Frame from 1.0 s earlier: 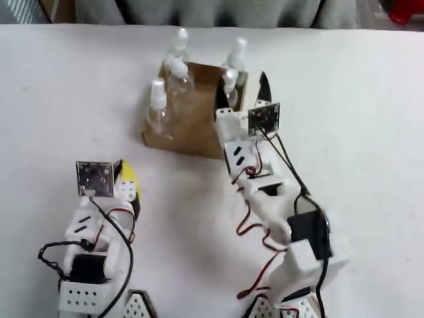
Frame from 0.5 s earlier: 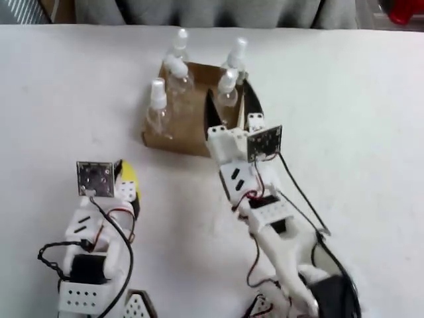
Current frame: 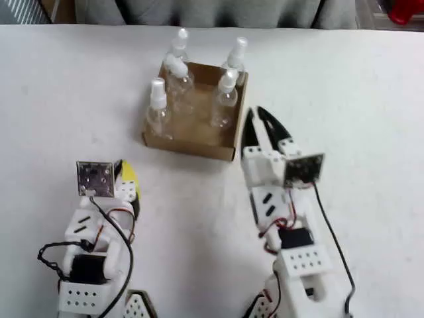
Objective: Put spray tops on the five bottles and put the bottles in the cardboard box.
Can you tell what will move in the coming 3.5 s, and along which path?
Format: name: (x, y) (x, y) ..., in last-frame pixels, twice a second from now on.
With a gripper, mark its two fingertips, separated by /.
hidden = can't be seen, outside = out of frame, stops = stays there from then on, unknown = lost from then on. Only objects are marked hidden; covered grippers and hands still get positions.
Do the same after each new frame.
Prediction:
left gripper: (121, 160)/(124, 160) (122, 163)/(125, 163) (127, 194)/(132, 193) (126, 205)/(130, 203) (124, 215)/(129, 214) (123, 223)/(128, 223) stops
right gripper: (250, 107)/(258, 106) (272, 138)/(279, 138) (266, 188)/(272, 189) (266, 199)/(272, 199) (266, 209)/(272, 210) (266, 217)/(272, 218) stops

